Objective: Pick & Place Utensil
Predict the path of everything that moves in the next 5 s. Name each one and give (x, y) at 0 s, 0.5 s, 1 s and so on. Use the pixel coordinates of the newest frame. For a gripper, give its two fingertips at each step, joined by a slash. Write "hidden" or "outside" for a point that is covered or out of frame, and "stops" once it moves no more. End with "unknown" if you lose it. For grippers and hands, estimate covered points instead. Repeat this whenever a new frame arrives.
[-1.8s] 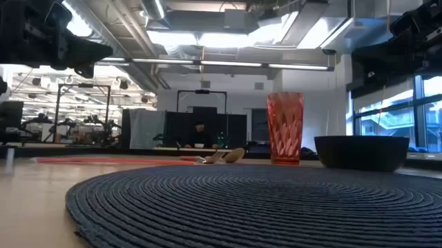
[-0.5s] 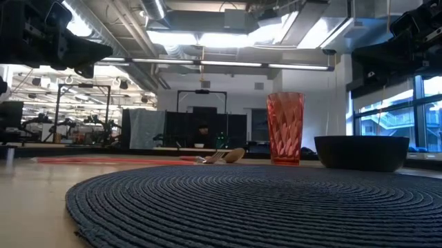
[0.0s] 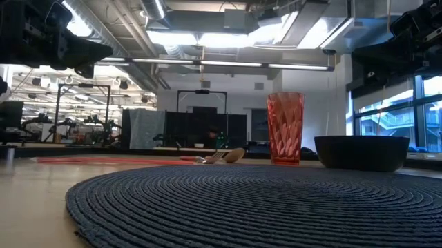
robot's right gripper: (356, 53)/(354, 54) (356, 53)/(354, 54) (356, 53)/(354, 54) (356, 53)/(354, 54) (356, 53)/(354, 54) (357, 53)/(354, 54) (357, 53)/(354, 54) (356, 53)/(354, 54) (356, 53)/(354, 54) (352, 56)/(350, 58) (358, 27)/(357, 29)

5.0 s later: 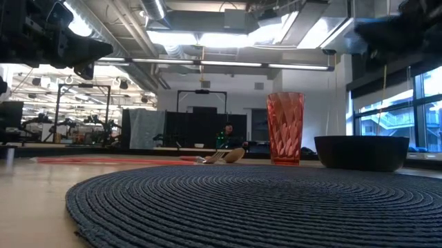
black bowl: (361, 153) (361, 153) (361, 153) (361, 153) (361, 153) (361, 153) (361, 153) (352, 137) (340, 116) (316, 75) (303, 106)
red translucent cup: (285, 128) (285, 128) (285, 128) (285, 128) (285, 128) (285, 128) (285, 128) (268, 128) (247, 129) stops
robot's right gripper: (358, 27)/(357, 29) (343, 30)/(343, 31) (353, 70)/(350, 73) (360, 97)/(348, 102) (353, 130)/(345, 127) (347, 143)/(341, 139) (345, 151)/(340, 147) (351, 149)/(350, 148) (347, 112)/(346, 112) (322, 51)/(322, 51) (335, 107)/(334, 107)

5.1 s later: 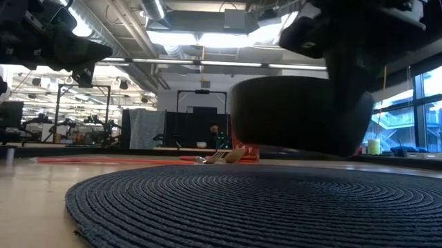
black bowl: (301, 116) (288, 145) (294, 147) (300, 148) (306, 149) stops
round blue placemat: (266, 205) (266, 205) (269, 205) (272, 205) stops
robot's left gripper: (111, 53)/(111, 53) (111, 53)/(111, 53) (111, 53)/(111, 53) (111, 53)/(111, 53) (104, 51)/(104, 50) (109, 52)/(109, 52) (114, 9)/(114, 9) (134, 56)/(134, 56) (141, 61)/(141, 61) stops
robot's right gripper: (327, 107)/(326, 107) (327, 137)/(326, 137) (350, 140)/(347, 140) (376, 114)/(347, 116) outside outside outside outside (308, 27)/(308, 27) (310, 37)/(309, 37) (307, 40)/(307, 41)

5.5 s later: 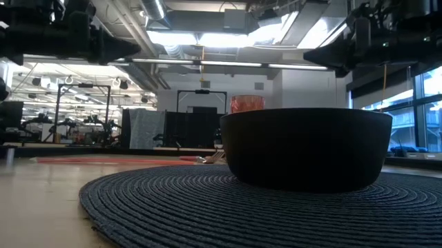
red translucent cup: (247, 129) (247, 129) (247, 129) (247, 129) (247, 129) (247, 129) (247, 129) (247, 129) (252, 129) (261, 105) (297, 57)
robot's left gripper: (141, 50)/(141, 50) (142, 49)/(142, 49) (142, 49)/(142, 49) (142, 49)/(142, 49) (141, 50)/(141, 50) (141, 58)/(141, 58) stops
robot's right gripper: (304, 52)/(304, 53) (303, 56)/(303, 56) (265, 54)/(265, 54) (248, 53)/(248, 54) (249, 73)/(245, 72) (255, 82)/(252, 82) (254, 97)/(251, 97) (252, 105)/(250, 104) (250, 107)/(250, 107) (260, 80)/(260, 81) (297, 26)/(297, 27)

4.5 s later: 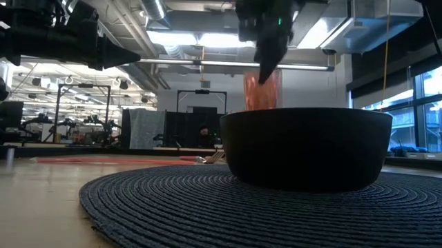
red translucent cup: (261, 105) (297, 57) (344, 56) (361, 94) (368, 112) stops
robot's right gripper: (260, 80)/(260, 81) (297, 26)/(297, 27) (355, 17)/(354, 18) (367, 58)/(366, 59) (370, 76)/(369, 77) (376, 75)/(373, 78) (364, 23)/(353, 34) outside outside outside (341, 18)/(341, 18)

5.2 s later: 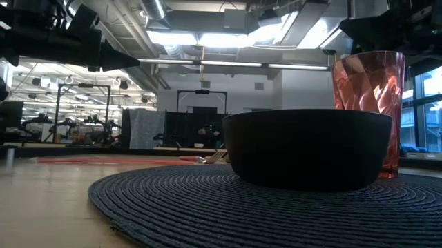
red chopsticks: (115, 161) (115, 161) (115, 161) (115, 161) (115, 161) (115, 161) (115, 161) (115, 161) (124, 153) (144, 134) (165, 116)
robot's left gripper: (140, 64)/(140, 64) (140, 62)/(140, 62) (148, 43)/(148, 43) (159, 83)/(159, 83) (171, 122)/(171, 122) (179, 136)/(174, 139) (183, 147)/(179, 150) (179, 162)/(176, 167) (175, 166)/(174, 168) (176, 166)/(176, 166) (197, 132)/(197, 132)
robot's right gripper: (341, 24)/(341, 25) (340, 27)/(340, 27) (339, 29)/(338, 29) (336, 31)/(336, 32) (332, 39)/(332, 39) (332, 43)/(331, 44) stops

